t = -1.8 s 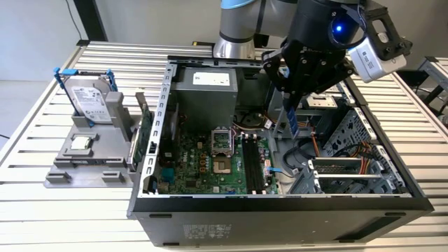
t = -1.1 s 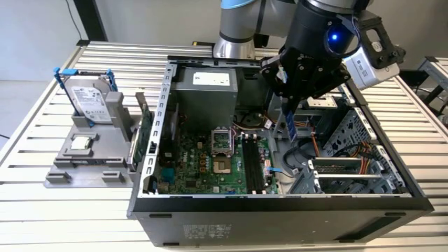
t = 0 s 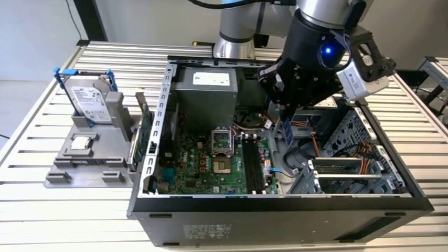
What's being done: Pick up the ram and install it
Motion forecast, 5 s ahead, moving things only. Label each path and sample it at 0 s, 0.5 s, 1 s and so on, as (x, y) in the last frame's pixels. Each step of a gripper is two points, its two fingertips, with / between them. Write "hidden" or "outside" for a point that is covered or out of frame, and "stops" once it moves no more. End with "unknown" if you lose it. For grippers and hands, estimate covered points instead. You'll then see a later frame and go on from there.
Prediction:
blue RAM stick: (287, 129) (286, 132) (285, 133) (285, 134) (284, 136) (284, 138) (282, 140) (280, 143) (278, 146) stops
gripper: (285, 117)/(285, 117) (284, 120)/(284, 120) (283, 122)/(283, 122) (283, 123)/(283, 123) (283, 123)/(283, 123) (282, 127)/(282, 127) (280, 130)/(280, 130) (278, 133)/(278, 133) (276, 136)/(276, 136) stops

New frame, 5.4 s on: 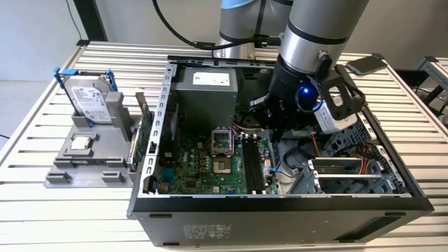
blue RAM stick: (276, 148) (274, 150) (271, 153) (269, 154) (267, 156) (265, 158) (264, 159) (264, 161) (263, 162) stops
gripper: (274, 139)/(274, 139) (272, 142)/(272, 142) (270, 145)/(270, 145) (266, 147)/(266, 147) (264, 149)/(264, 149) (264, 149)/(264, 149) (263, 152)/(263, 152) (263, 154)/(263, 154) (262, 156)/(262, 156) stops

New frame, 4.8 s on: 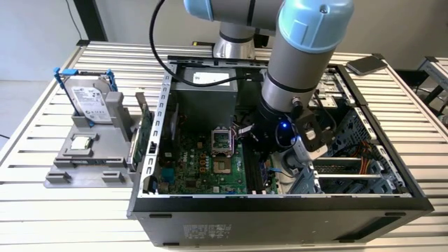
gripper: (262, 158)/(262, 158) (262, 160)/(262, 160) (262, 159)/(262, 159) (262, 159)/(262, 159) (261, 159)/(261, 159) (261, 160)/(261, 160) (261, 160)/(261, 160) (261, 161)/(261, 161) (261, 161)/(261, 161) (281, 157)/(243, 156) (284, 151)/(244, 150)

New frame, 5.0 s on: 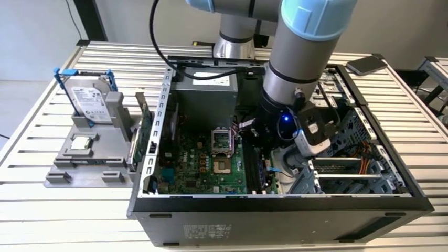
gripper: (284, 151)/(244, 150) (287, 146)/(246, 145) (265, 149)/(265, 149) stops

